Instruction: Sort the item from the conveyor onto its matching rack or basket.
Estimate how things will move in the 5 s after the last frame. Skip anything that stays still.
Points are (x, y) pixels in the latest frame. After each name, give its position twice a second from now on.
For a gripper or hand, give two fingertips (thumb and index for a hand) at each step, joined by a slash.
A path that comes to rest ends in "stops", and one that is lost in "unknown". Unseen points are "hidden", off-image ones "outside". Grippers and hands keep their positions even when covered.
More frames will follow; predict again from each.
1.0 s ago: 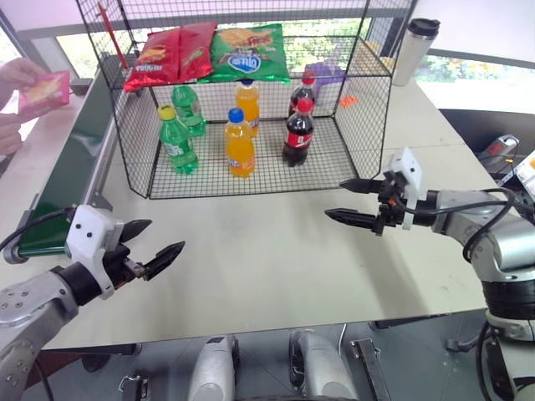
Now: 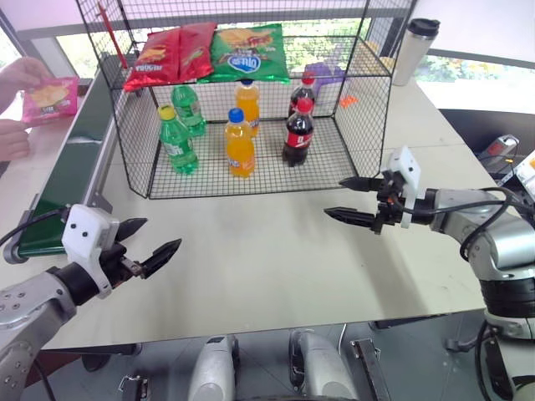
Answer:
pink chip bag: (49, 99) (51, 86) (73, 71) (100, 91) (92, 114) (77, 145) (69, 172) (62, 175) (12, 167) (61, 139) (138, 98)
left gripper: (148, 219)/(181, 239) (147, 216)/(181, 236) (145, 212)/(180, 231) (139, 210)/(176, 228) (4, 154)/(8, 185) (31, 165)/(28, 195) (43, 167)/(38, 191) (22, 177)/(26, 181) outside (10, 102)/(14, 97) (103, 56)/(107, 51)
right gripper: (339, 183)/(324, 210) (338, 184)/(322, 211) (334, 185)/(319, 212) (332, 185)/(317, 212) (288, 145)/(277, 172) (284, 151)/(273, 179) (288, 151)/(277, 179) (290, 154)/(278, 181) (291, 148)/(279, 174) (285, 140)/(281, 162) (257, 143)/(254, 170)
hand on the left: (40, 83)/(52, 78) (44, 71)/(55, 67) (57, 51)/(66, 44) (52, 48)/(59, 44) outside outside outside outside outside outside outside
hand on the right: (27, 125)/(28, 135) (33, 109)/(28, 119) (59, 85)/(48, 104) outside outside outside outside outside outside outside outside

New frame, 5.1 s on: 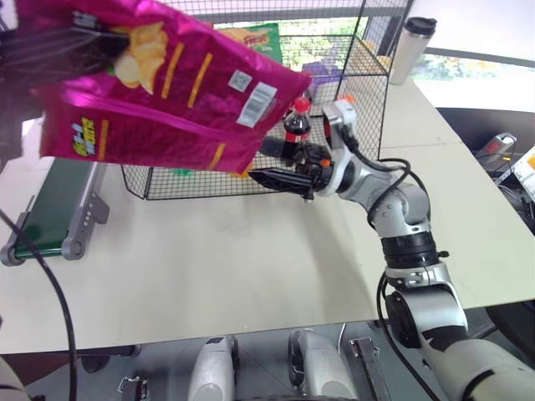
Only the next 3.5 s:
pink chip bag: (155, 89) (185, 99) (191, 103) (240, 77) (289, 51) (326, 32) (318, 39) (318, 48)
left gripper: (126, 44)/(130, 39) (160, 68)/(165, 63) (155, 71)/(166, 74) (149, 80)/(184, 100) (169, 100)/(205, 120) (185, 118)/(223, 138) (187, 127)/(224, 147) (188, 132)/(225, 152)
right gripper: (251, 144)/(247, 173) (242, 129)/(232, 150) (234, 130)/(230, 134) (270, 99)/(266, 104) (306, 65)/(303, 70) (331, 38)/(329, 44) (321, 41)/(319, 50) (331, 41)/(324, 65)

